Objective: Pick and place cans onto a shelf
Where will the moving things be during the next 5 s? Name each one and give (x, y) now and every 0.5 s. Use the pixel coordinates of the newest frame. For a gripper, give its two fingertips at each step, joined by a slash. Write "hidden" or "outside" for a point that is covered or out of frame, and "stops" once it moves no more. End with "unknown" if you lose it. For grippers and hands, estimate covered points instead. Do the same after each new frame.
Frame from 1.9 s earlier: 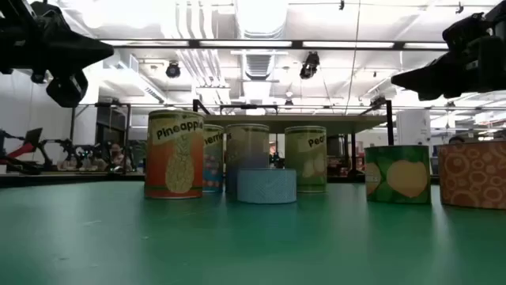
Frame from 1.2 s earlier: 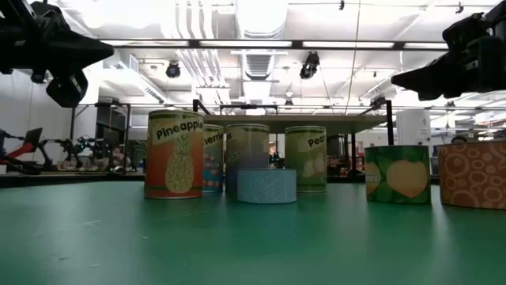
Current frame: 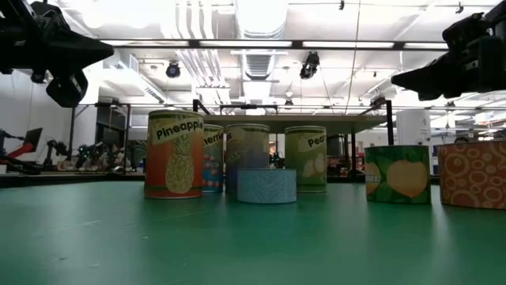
robot's left gripper: (112, 51)/(112, 51) (112, 51)/(112, 51) (112, 51)/(112, 51) (112, 51)/(112, 51) (112, 51)/(112, 51) (112, 51)/(112, 51) (112, 51)/(112, 51) (112, 51)/(112, 51) (112, 45)/(112, 45) (115, 30)/(115, 30) outside
robot's right gripper: (393, 94)/(392, 94) (393, 95)/(393, 95) (393, 94)/(392, 94) (393, 95)/(393, 95) (393, 95)/(393, 95) (393, 95)/(393, 95) (393, 95)/(393, 95) (393, 95)/(392, 95) (388, 69)/(388, 69) (386, 57)/(386, 57) (362, 60)/(362, 60)

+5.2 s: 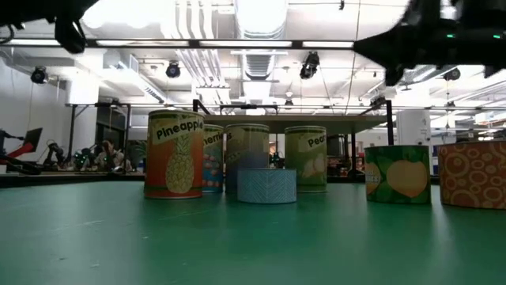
green pears can: (305, 159) (305, 159) (305, 159) (305, 159) (305, 159) (302, 142) (298, 125) (288, 97) (263, 65) (260, 86) (259, 95)
robot's right gripper: (344, 56)/(344, 56) (322, 75)/(322, 75) (335, 88)/(335, 88) (329, 109)/(331, 111) (321, 136)/(329, 133) (303, 142)/(312, 141) (300, 138)/(308, 138) (286, 63)/(299, 78) (258, 42)/(276, 53) (257, 74)/(274, 78) (256, 66)/(276, 72)

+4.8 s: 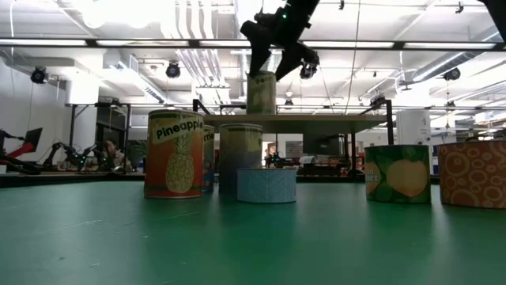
green pears can: (261, 94) (255, 95) (249, 96) (244, 97) (237, 97) (236, 100) (236, 103) stops
robot's right gripper: (255, 76)/(275, 80) (280, 53)/(295, 57) (274, 88)/(276, 88) (268, 88)/(268, 88) (246, 87)/(246, 87) (239, 98)/(240, 98) (240, 109)/(240, 109) (238, 107)/(238, 107) (237, 83)/(237, 82) (274, 44)/(274, 44) (316, 5)/(316, 5)

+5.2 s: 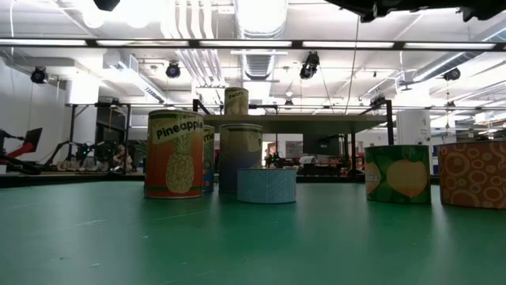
orange pineapple can: (175, 154) (175, 154) (175, 154) (175, 154) (175, 154) (175, 154) (172, 154) (210, 73) (237, 43) (238, 61) (238, 80)
robot's left gripper: outside outside (159, 39)/(159, 39) (145, 70)/(171, 56) (146, 104)/(199, 88) (150, 125)/(201, 119) (155, 129)/(195, 125) (198, 52)/(231, 37) (223, 30)/(245, 25) (229, 78)/(249, 76) (227, 82)/(247, 80)

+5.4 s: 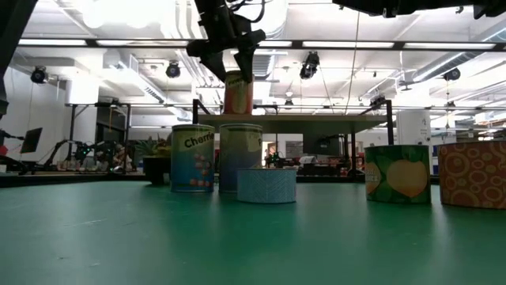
robot's left gripper: (226, 83)/(246, 82) (225, 81)/(246, 81) (226, 57)/(246, 53) (235, 70)/(239, 69) (239, 79)/(239, 79) (234, 81)/(234, 81) (234, 81)/(234, 81) (238, 66)/(238, 66) (256, 48)/(256, 48) (209, 11)/(209, 11) (175, 12)/(175, 12)
robot's right gripper: outside outside (332, 3)/(331, 3) (331, 6)/(331, 6) (331, 6)/(331, 6) (331, 8)/(331, 8) (331, 8)/(331, 8) (331, 8)/(331, 8) (331, 8)/(331, 8) (329, 21)/(329, 21) (281, 17)/(281, 17)

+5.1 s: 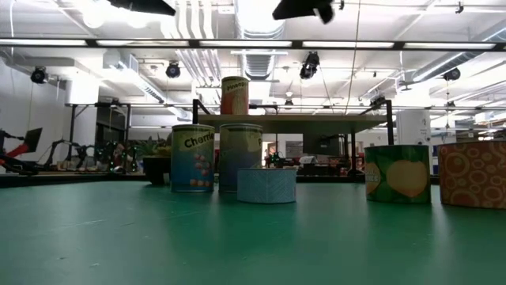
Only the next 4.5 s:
robot's right gripper: (272, 19)/(272, 20) (238, 50)/(238, 50) (235, 84)/(235, 84) (237, 87)/(237, 87) (238, 84)/(238, 84) (235, 90)/(235, 90) (233, 91)/(233, 91) (235, 89)/(235, 89) (233, 71)/(234, 71) (235, 30)/(235, 30)

